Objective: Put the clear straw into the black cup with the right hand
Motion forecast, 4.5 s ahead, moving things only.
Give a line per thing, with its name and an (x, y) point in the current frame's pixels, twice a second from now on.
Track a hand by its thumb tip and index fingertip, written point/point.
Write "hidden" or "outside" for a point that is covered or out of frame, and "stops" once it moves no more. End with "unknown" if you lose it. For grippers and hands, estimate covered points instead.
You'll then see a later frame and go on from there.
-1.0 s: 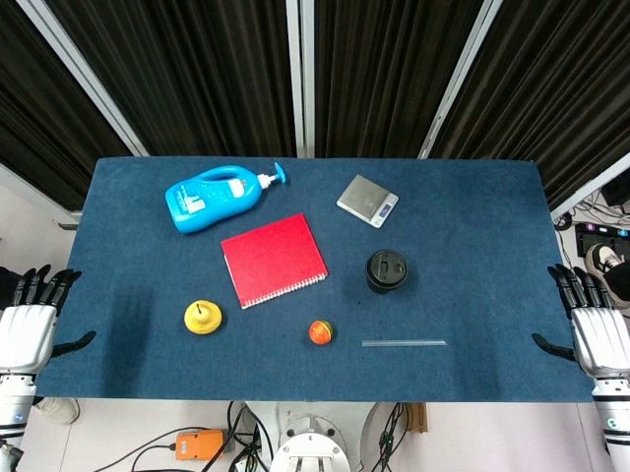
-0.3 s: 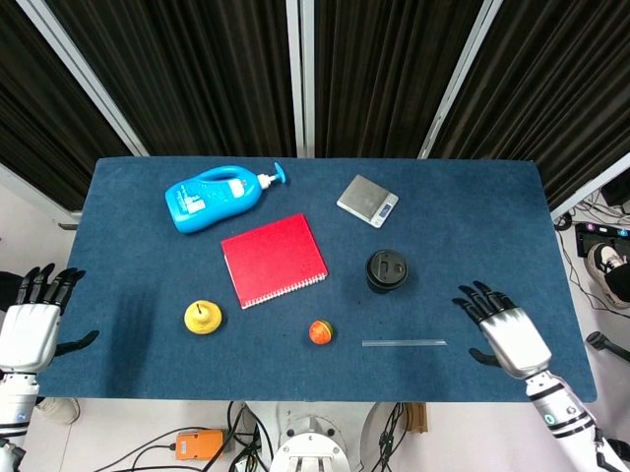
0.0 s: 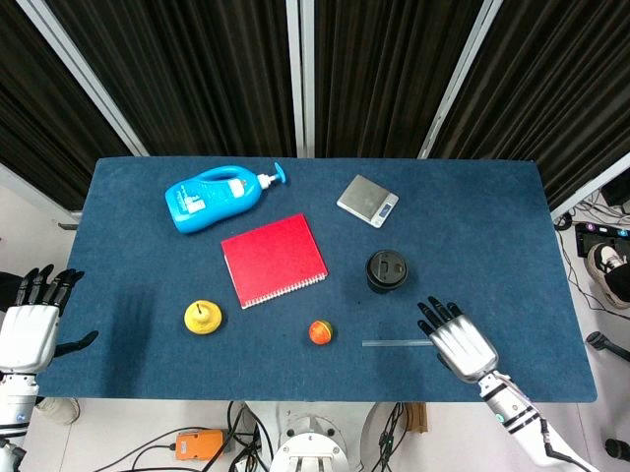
clear straw: (405, 343) (405, 343) (405, 343) (401, 333) (402, 304) (407, 257) (400, 252) (395, 257) (394, 262) (398, 265)
right robot hand: (438, 354)/(418, 323) (394, 343)/(382, 328) (390, 343)/(378, 331) (389, 336)/(380, 324) (388, 311)/(387, 299) (403, 260)/(403, 247) (399, 256)/(398, 242) (393, 261)/(392, 247) (395, 267)/(388, 245) (426, 260)/(421, 224)

